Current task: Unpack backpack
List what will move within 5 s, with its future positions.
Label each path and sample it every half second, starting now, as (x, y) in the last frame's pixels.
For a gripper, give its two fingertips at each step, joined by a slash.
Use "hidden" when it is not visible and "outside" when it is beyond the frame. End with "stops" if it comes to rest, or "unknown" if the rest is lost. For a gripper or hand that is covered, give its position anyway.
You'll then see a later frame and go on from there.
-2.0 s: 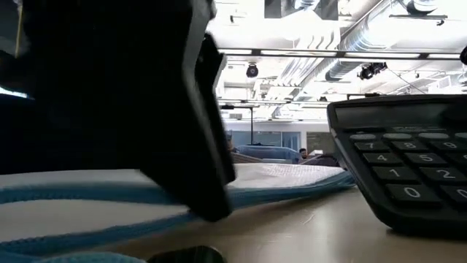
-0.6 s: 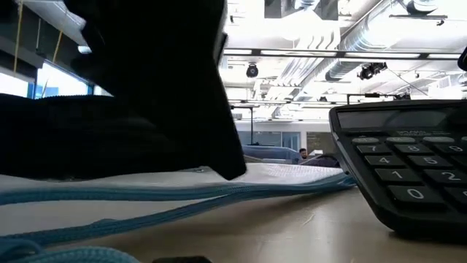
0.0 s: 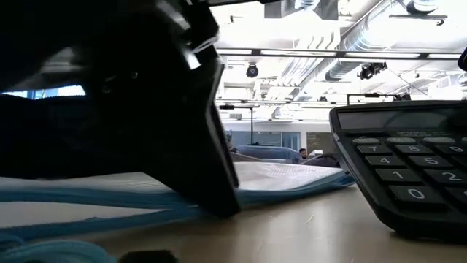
white mesh pouch with blue zipper: (153, 194) (150, 178) (150, 187) (148, 181) (144, 160) (140, 133) (144, 125) (149, 124) (152, 128) stops
black calculator: (422, 166) (422, 166) (422, 166) (422, 166) (412, 164) (385, 160) (347, 127) (275, 131) (221, 158) (213, 169) (202, 171)
robot's left gripper: (234, 171)/(235, 185) (231, 151)/(231, 151) (201, 161)/(196, 177) (148, 156)/(133, 172) (122, 156)/(115, 163) (232, 104)/(232, 104) (244, 60)/(244, 60) (235, 37)/(235, 37) (237, 43)/(237, 43) (231, 30)/(231, 30) (236, 28)/(236, 28)
robot's right gripper: (451, 136)/(447, 141) (452, 137)/(448, 142) (452, 137)/(448, 142) (452, 138)/(448, 143) (455, 138)/(451, 143) (392, 89)/(389, 94) (326, 102)/(325, 107) (288, 114)/(289, 117) (239, 142)/(251, 156) (272, 118)/(281, 140) (243, 166)/(243, 166)

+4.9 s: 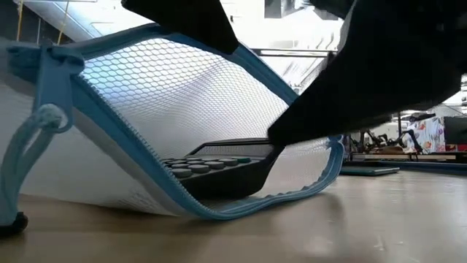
white mesh pouch with blue zipper: (153, 128) (144, 128) (145, 147) (146, 152) (146, 152) (146, 152) (146, 152) (158, 160) (164, 164) (168, 166) (171, 168)
black calculator: (204, 172) (192, 167) (172, 167) (168, 167) (168, 167) (168, 167) (168, 167) (183, 165) (188, 166) (189, 167) (191, 167)
purple snack bar: hidden (320, 162) (320, 162) (320, 162) (333, 143) (350, 120) (366, 96) (277, 136) (251, 151) (240, 159) (230, 167)
robot's left gripper: (236, 28)/(236, 28) (231, 24)/(231, 24) (230, 21)/(230, 21) (187, 56)/(187, 56) (183, 50)/(183, 50) (182, 48)/(182, 48) (183, 49)/(183, 49) (187, 49)/(187, 49) (182, 48)/(182, 48) (179, 53)/(179, 53) (157, 72)/(157, 72)
robot's right gripper: (265, 144)/(265, 146) (175, 187)/(175, 187) (226, 162)/(227, 162) (328, 94)/(332, 92) (318, 164)/(327, 156) (327, 154)/(328, 154) (424, 116)/(424, 116) (286, 157)/(286, 157) (240, 129)/(252, 136) (298, 120)/(298, 133) (322, 104)/(331, 105)

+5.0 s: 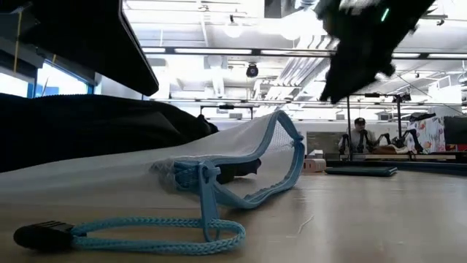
white mesh pouch with blue zipper: (171, 168) (171, 168) (171, 168) (171, 168) (171, 168) (161, 153) (150, 143) (155, 144) (161, 167) stops
black calculator: (191, 167) (191, 167) (191, 167) (191, 167) (191, 167) (192, 165) (195, 163) (201, 163) stops
pink USB charger: (313, 166) (313, 166) (313, 166) (318, 161) (331, 143) hidden hidden hidden hidden hidden hidden
robot's left gripper: (157, 72)/(157, 72) (141, 70)/(141, 70) (161, 72)/(161, 72) (156, 70)/(156, 70) (135, 63)/(135, 63) outside outside outside outside outside outside
robot's right gripper: (322, 104)/(331, 105) (306, 149)/(323, 149) (305, 172)/(320, 168) (307, 166)/(314, 164) (340, 151)/(339, 157) (211, 154)/(222, 151) (128, 157)/(160, 153) (205, 120)/(226, 108) (348, 108)/(349, 83) (288, 132)/(304, 132) (244, 144)/(259, 145)

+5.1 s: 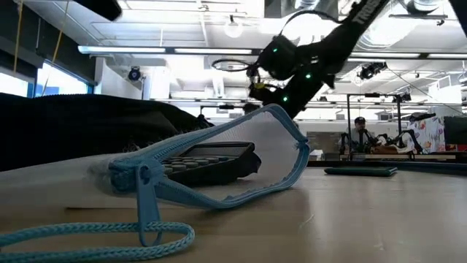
white mesh pouch with blue zipper: (161, 167) (161, 167) (161, 167) (161, 167) (161, 156) (161, 146) (158, 141) (157, 142) (162, 164) stops
pink USB charger: hidden hidden hidden hidden hidden hidden (113, 181) (101, 181) hidden hidden hidden
pink patterned card box: hidden hidden hidden (343, 107) (260, 131) (223, 128) (189, 122) hidden hidden hidden hidden
white USB charger: hidden hidden (322, 169) (332, 170) (333, 170) (333, 170) (333, 170) (333, 170) (333, 170) (333, 170) (349, 171)
robot's left gripper: (123, 1)/(123, 1) (135, 11)/(135, 11) (133, 8)/(133, 8) (121, 2)/(121, 2) outside outside outside outside outside outside outside
robot's right gripper: (241, 147)/(255, 147) (253, 173)/(264, 169) (279, 155)/(281, 153) (324, 116)/(324, 116) (247, 138)/(250, 141) (200, 120)/(208, 128) (165, 112)/(177, 124) (177, 115)/(198, 125) (279, 106)/(283, 116) (315, 157)/(333, 153) (334, 179)/(349, 176)

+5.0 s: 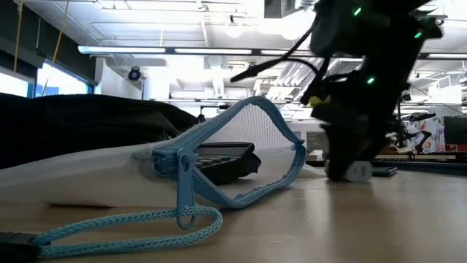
white mesh pouch with blue zipper: (162, 164) (162, 164) (157, 164) (157, 161) (164, 165) (164, 165) (166, 164) (166, 164) (166, 153) (166, 151) (166, 158)
pink USB charger: hidden hidden hidden (124, 183) hidden hidden hidden hidden (135, 179) (146, 178) (154, 182)
white USB charger: (349, 171) (320, 150) (261, 152) hidden (239, 169) hidden hidden hidden hidden hidden hidden
white soft packet: (293, 169) (293, 169) (293, 169) (293, 169) (293, 169) (291, 169) (298, 166) (302, 137) hidden hidden hidden
robot's right gripper: (334, 179)/(349, 176) (321, 132)/(329, 139) (244, 152)/(257, 154) (218, 144)/(245, 149) (289, 149)/(307, 144) (283, 172)/(305, 167) (309, 180)/(310, 179) (345, 128)/(345, 128) (229, 101)/(229, 101) (183, 137)/(185, 137) (229, 113)/(236, 117)

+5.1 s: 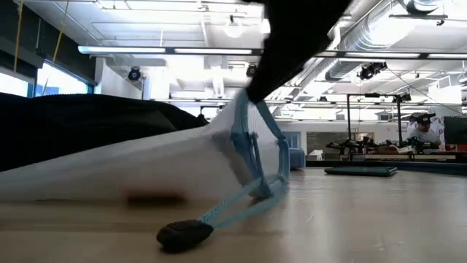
white mesh pouch with blue zipper: (166, 161) (166, 164) (166, 164) (168, 157) (171, 144) (165, 142) (151, 151) (147, 172) (226, 181) (236, 176) (225, 169)
pink USB charger: (155, 184) hidden hidden hidden (194, 172) (195, 174) (184, 183) hidden hidden hidden hidden
robot's left gripper: outside (54, 12)/(34, 19) (224, 119)/(206, 162) (246, 136)/(247, 146) (250, 78)/(250, 78) (246, 85)/(246, 85) outside outside outside outside outside
robot's right gripper: (253, 97)/(253, 100) (324, 120)/(313, 107) outside/(362, 24) (431, 57)/(379, 78) (270, 136)/(276, 144) (259, 138)/(260, 138) (329, 192)/(329, 192) (381, 177)/(381, 177) outside outside (375, 211)/(331, 158)

